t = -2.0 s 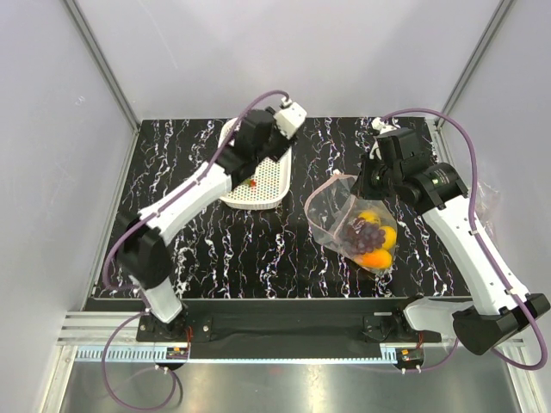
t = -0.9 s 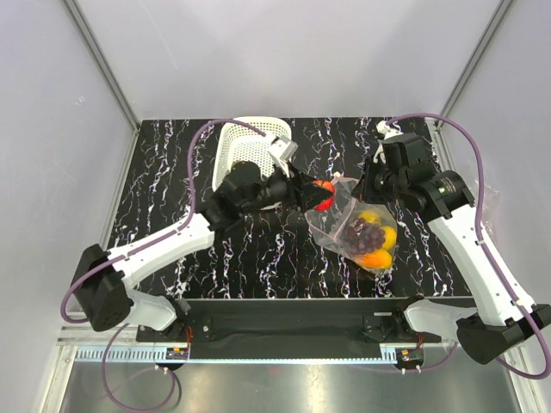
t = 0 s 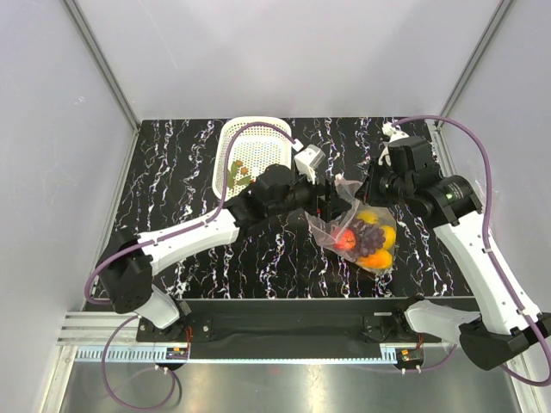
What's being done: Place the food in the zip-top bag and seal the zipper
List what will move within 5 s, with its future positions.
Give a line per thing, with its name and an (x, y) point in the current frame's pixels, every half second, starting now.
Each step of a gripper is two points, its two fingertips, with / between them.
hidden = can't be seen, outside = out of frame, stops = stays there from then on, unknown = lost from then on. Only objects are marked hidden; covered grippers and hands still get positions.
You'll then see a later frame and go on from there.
longan bunch with green leaves: (240, 175) hidden (240, 175) (240, 175) (239, 175) (240, 173) (242, 172) (252, 169) (284, 177) (316, 189) (343, 209)
small brown longan: (244, 170) hidden hidden hidden (226, 193) (266, 178) (280, 174) (281, 175) hidden hidden hidden
robot's left gripper: (330, 191)/(350, 204) (284, 169)/(313, 180) (238, 159)/(261, 174) (232, 158)/(247, 173) (242, 176)/(248, 182) (243, 184)/(243, 184) (244, 171)/(244, 171) (256, 168)/(256, 168) (291, 176)/(291, 176) (324, 191)/(324, 191) (349, 198)/(349, 198)

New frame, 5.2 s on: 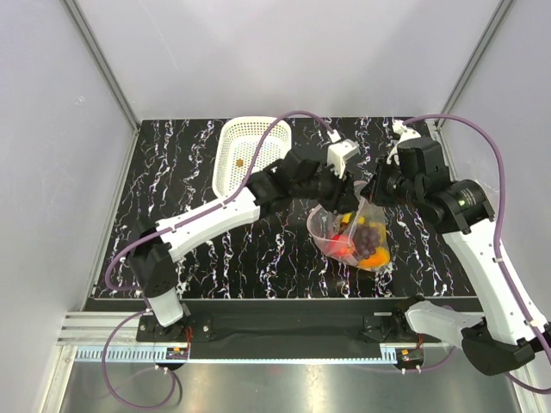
robot's left gripper: (353, 200)/(360, 206) (319, 178)/(337, 192) (255, 141)/(276, 152) (230, 147)/(246, 156) (232, 150)/(245, 158) (234, 156)/(244, 163) (237, 163)/(242, 166) (246, 152)/(251, 155) (310, 163)/(314, 168) (339, 194)/(342, 199) (340, 205)/(356, 225)

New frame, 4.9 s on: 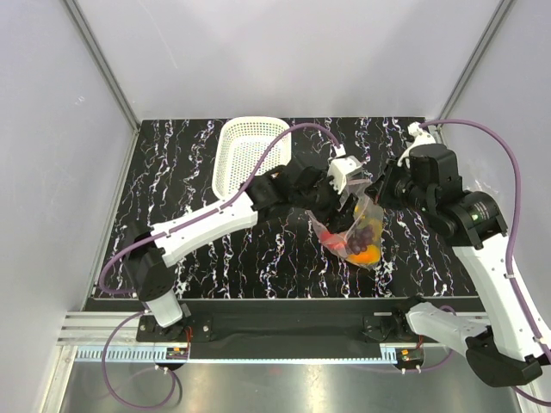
clear zip-top bag: (348, 224) (348, 225) (348, 225) (328, 214) (315, 207) (314, 205) (316, 205) (317, 205) (319, 206) (321, 206) (328, 205)
red apple: (333, 238) (335, 243) (334, 243) (314, 227) (301, 215) (299, 211) (299, 212) (300, 213) (301, 214) (304, 215) (309, 216)
longan bunch with green leaves: (349, 223) (349, 225) (349, 225) (330, 212) (320, 204) (319, 205) (319, 205) (320, 205) (322, 205) (325, 205) (330, 206)
purple grape bunch: (359, 238) (360, 242) (359, 242) (336, 236) (313, 227) (311, 226) (311, 226) (311, 227) (312, 228) (313, 228) (317, 230)
orange mango: (364, 254) (366, 257) (365, 257) (340, 253) (310, 240) stops
yellow lemon: (373, 231) (372, 233) (372, 233) (354, 231) hidden hidden hidden hidden hidden hidden hidden
yellow bell pepper: (351, 216) (349, 219) (349, 219) (343, 213) (320, 198) (319, 198) (320, 198) (323, 199) (325, 200) (329, 202) (335, 204)
robot's left gripper: (341, 207)/(355, 226) (320, 191)/(340, 212) (308, 199)/(322, 210) (307, 186)/(307, 186) (325, 182)/(325, 182) (317, 177)/(317, 177) (319, 178)/(319, 178) (319, 177)/(319, 177) (322, 177)/(327, 182) (305, 171)/(328, 195) (315, 195)/(339, 216)
robot's right gripper: (368, 189)/(368, 189) (368, 191)/(368, 191) (365, 191)/(365, 191) (336, 185)/(336, 185) (319, 179)/(324, 180) (322, 191)/(339, 190) (335, 161)/(357, 163) (321, 154)/(342, 159) (328, 156)/(328, 156) (342, 152)/(342, 152) (358, 151)/(358, 151)

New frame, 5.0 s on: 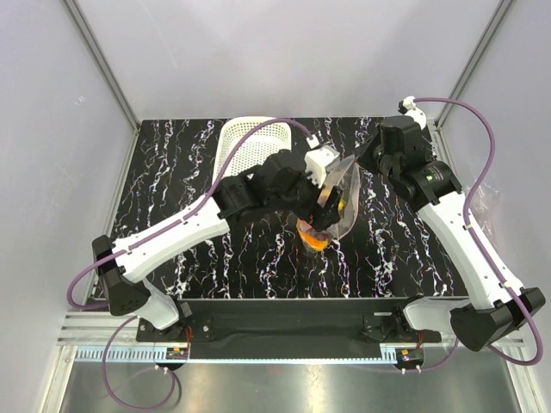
clear zip-top bag: (328, 205) (330, 204) (335, 204) (335, 204) (336, 205) (337, 205) (323, 205) (308, 207) (306, 210) stops
red apple: (309, 216) hidden (315, 217) (315, 216) (318, 218) (319, 214) (305, 209) (292, 207) (292, 206) (293, 207) (296, 208)
longan bunch with green leaves: (331, 206) hidden hidden hidden hidden (343, 209) (329, 209) (317, 215) (314, 216) (314, 218) (317, 221)
purple grape bunch: (318, 230) (320, 228) (324, 229) (324, 229) (325, 228) (326, 227) (313, 228) (299, 229) (296, 230) (296, 231) (299, 233)
orange mango: (313, 238) (316, 237) (318, 237) (319, 237) (319, 237) (324, 238) (311, 242) (294, 244) stops
yellow lemon: hidden hidden hidden hidden hidden (346, 225) (336, 235) (319, 242) (316, 244) stops
yellow bell pepper: (336, 204) (337, 202) hidden hidden hidden (351, 204) (347, 217) (336, 227) (335, 230) (336, 232) (339, 233)
robot's left gripper: (316, 198)/(339, 218) (317, 205)/(340, 220) (323, 192)/(349, 208) (333, 189)/(361, 210) (336, 189)/(366, 208) (336, 204)/(337, 204) (307, 193)/(307, 193) (289, 184)/(289, 184) (288, 186)/(288, 186) (287, 168)/(293, 195) (314, 136)/(322, 162)
robot's right gripper: (358, 151)/(358, 151) (359, 150)/(359, 150) (362, 150)/(362, 150) (361, 150)/(361, 150) (364, 151)/(364, 151) (367, 148)/(379, 155) (367, 155)/(380, 158) (339, 172)/(355, 167) (327, 183)/(335, 172) (332, 177)/(332, 177) (334, 180)/(334, 180)

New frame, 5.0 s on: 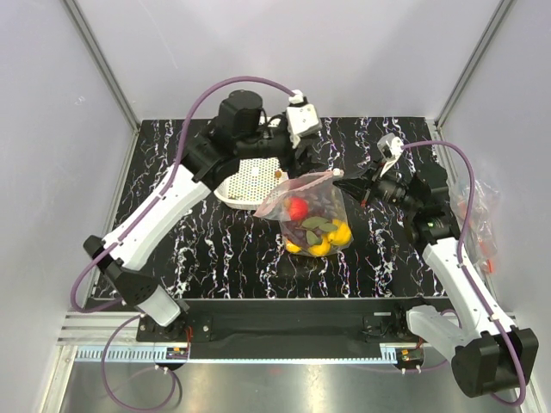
clear zip-top bag: (309, 213) (309, 214) (309, 214) (310, 214) (316, 213) (327, 208) (335, 201) (338, 194) (310, 191) (290, 187) (288, 186)
red apple: (296, 208) (296, 209) (296, 209) (297, 209) (305, 208) (313, 205) (316, 202) (319, 203) (293, 205) (274, 203) (274, 203)
longan bunch with green leaves: (317, 221) (317, 221) (317, 221) (318, 221) (325, 220) (336, 214) (345, 208) (349, 201) (324, 196) (305, 191) (305, 191)
purple grape bunch: (300, 233) (300, 233) (300, 233) (300, 233) (307, 231) (316, 229) (319, 226) (326, 224) (305, 222) (289, 219) (288, 219)
orange mango: (294, 244) (294, 244) (294, 244) (294, 243) (302, 242) (312, 240) (312, 237) (322, 234) (301, 236) (286, 234) (286, 234)
yellow lemon: (319, 247) (319, 247) (319, 247) (320, 247) (328, 245) (339, 240) (339, 237) (349, 228) (326, 225) (308, 222) (307, 222)
yellow bell pepper: (339, 233) (339, 233) (339, 233) (340, 233) (348, 231) (358, 224) (357, 222) (362, 209) (336, 206) (315, 203) (315, 203)
robot's left gripper: (317, 137)/(325, 163) (338, 167)/(339, 177) (336, 169)/(338, 177) (336, 173)/(336, 174) (332, 171)/(332, 172) (320, 175)/(321, 176) (300, 181)/(301, 182) (288, 183)/(288, 184) (260, 181)/(261, 181) (212, 168)/(245, 178) (195, 209)/(225, 221)
robot's right gripper: (334, 181)/(334, 181) (332, 182)/(332, 182) (332, 182)/(332, 182) (333, 181)/(333, 181) (339, 177)/(339, 177) (352, 170)/(352, 170) (382, 164)/(382, 164) (380, 158)/(380, 158) (344, 147)/(344, 147) (331, 137)/(353, 137) (365, 177)/(391, 177)

